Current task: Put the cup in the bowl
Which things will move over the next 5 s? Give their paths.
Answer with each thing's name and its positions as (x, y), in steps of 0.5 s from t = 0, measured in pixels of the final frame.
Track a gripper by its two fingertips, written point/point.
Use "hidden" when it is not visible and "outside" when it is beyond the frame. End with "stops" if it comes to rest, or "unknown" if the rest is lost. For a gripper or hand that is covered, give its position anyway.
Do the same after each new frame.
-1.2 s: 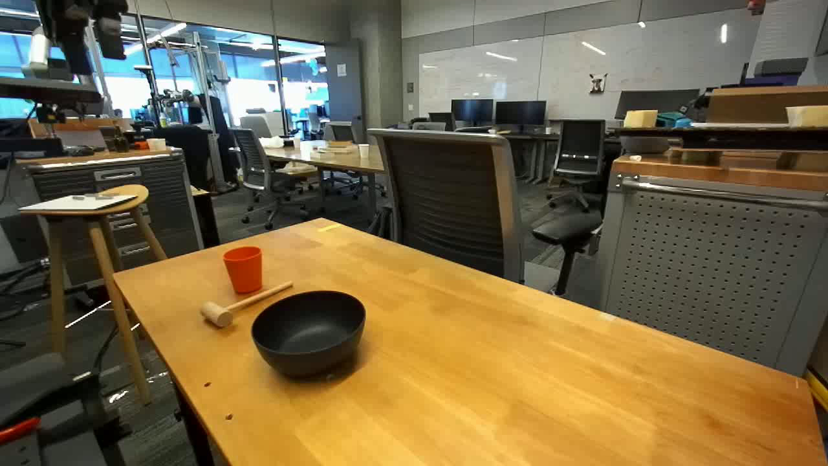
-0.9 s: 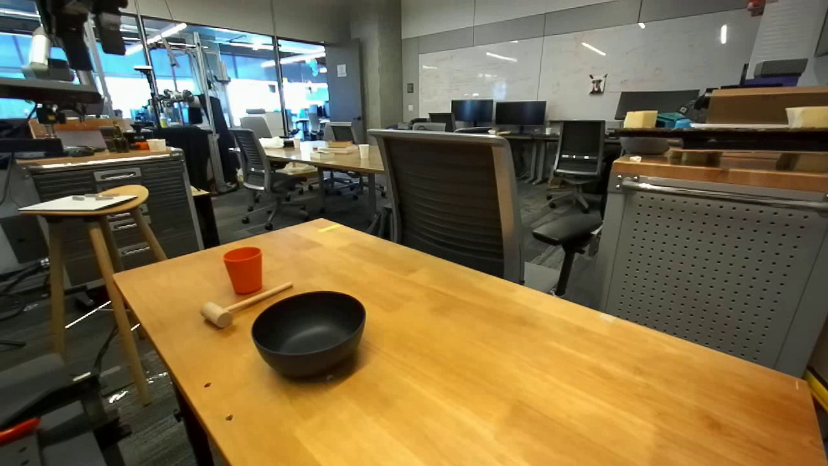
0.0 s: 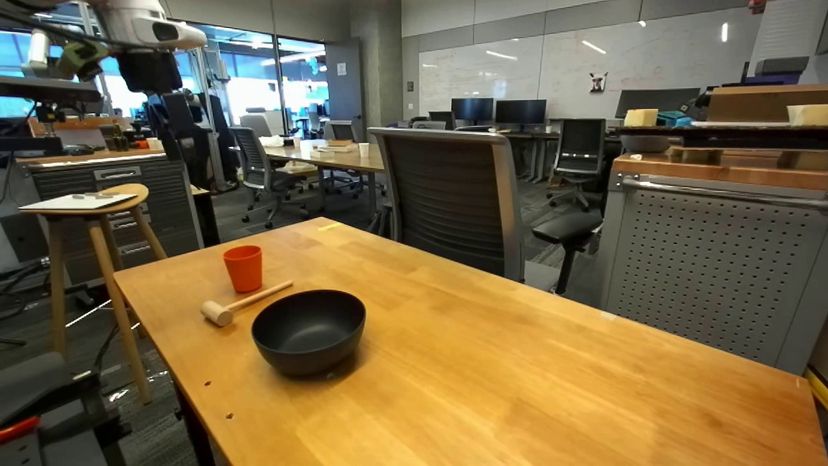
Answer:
orange plastic cup: (243, 269) (243, 269) (243, 269) (241, 269) (235, 260) (240, 212) (273, 211) (277, 277) (289, 307) (292, 314) (292, 315)
gripper: (193, 162)/(178, 161) (224, 227)/(210, 223) (245, 247)/(230, 243) (246, 269)/(238, 265) (241, 265)/(239, 264) (248, 199)/(248, 199) (277, 204)/(277, 205) (270, 283)/(271, 282) (285, 315)/(286, 313) (278, 323)/(286, 305) (267, 224)/(263, 215)

